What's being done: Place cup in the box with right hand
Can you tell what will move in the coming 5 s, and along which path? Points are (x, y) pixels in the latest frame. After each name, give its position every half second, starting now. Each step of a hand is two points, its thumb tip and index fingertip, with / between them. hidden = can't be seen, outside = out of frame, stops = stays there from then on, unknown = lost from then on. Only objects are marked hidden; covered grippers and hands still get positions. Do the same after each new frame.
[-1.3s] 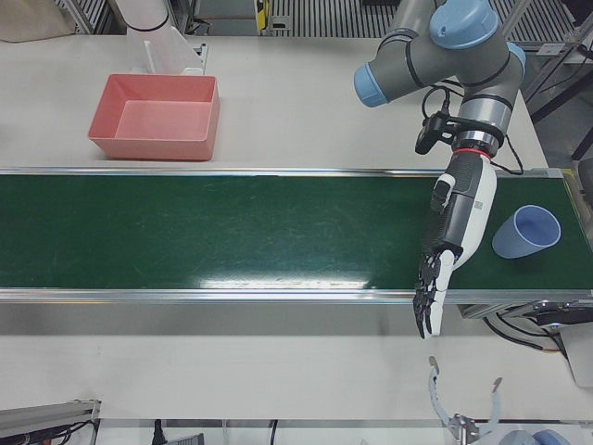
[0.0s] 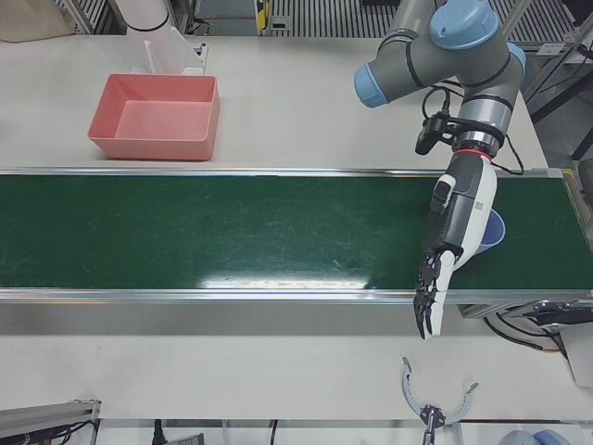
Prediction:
blue plastic cup: (474, 231) (456, 231) (437, 231) (418, 231) (399, 230) (381, 230) (361, 230) (341, 230) (322, 230) (302, 230) (280, 230)

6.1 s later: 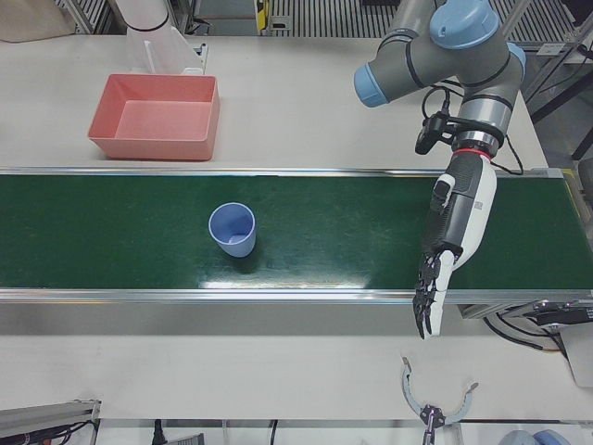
blue plastic cup: (233, 229) (214, 229) (194, 229) (174, 229) (155, 229) (135, 229) (116, 229) (98, 228) (78, 228) (58, 228) (40, 228)

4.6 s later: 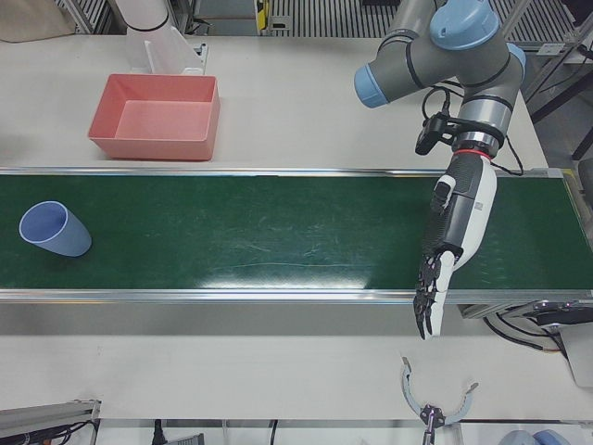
blue plastic cup: (55, 228) (37, 228) (19, 229) (5, 229) hidden hidden hidden hidden hidden hidden hidden

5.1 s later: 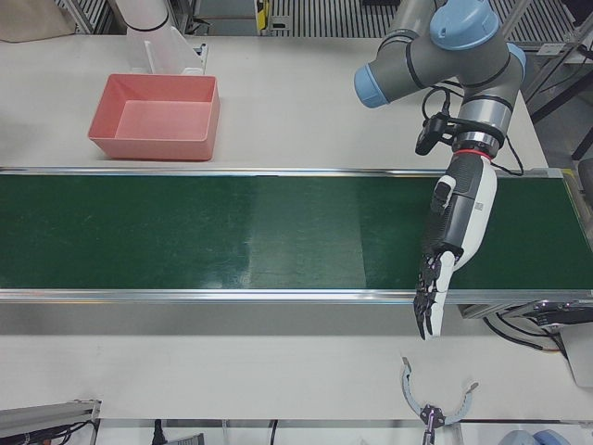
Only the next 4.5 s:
blue plastic cup: hidden hidden (9, 74) (34, 77) (73, 82) (112, 87) (135, 102) (149, 115) (139, 113) (129, 111)
left robot hand: outside outside (0, 48)/(13, 81) (25, 48)/(43, 85) (64, 48)/(89, 91) (103, 47)/(135, 98) (101, 36)/(135, 90) (93, 25)/(128, 81) outside outside

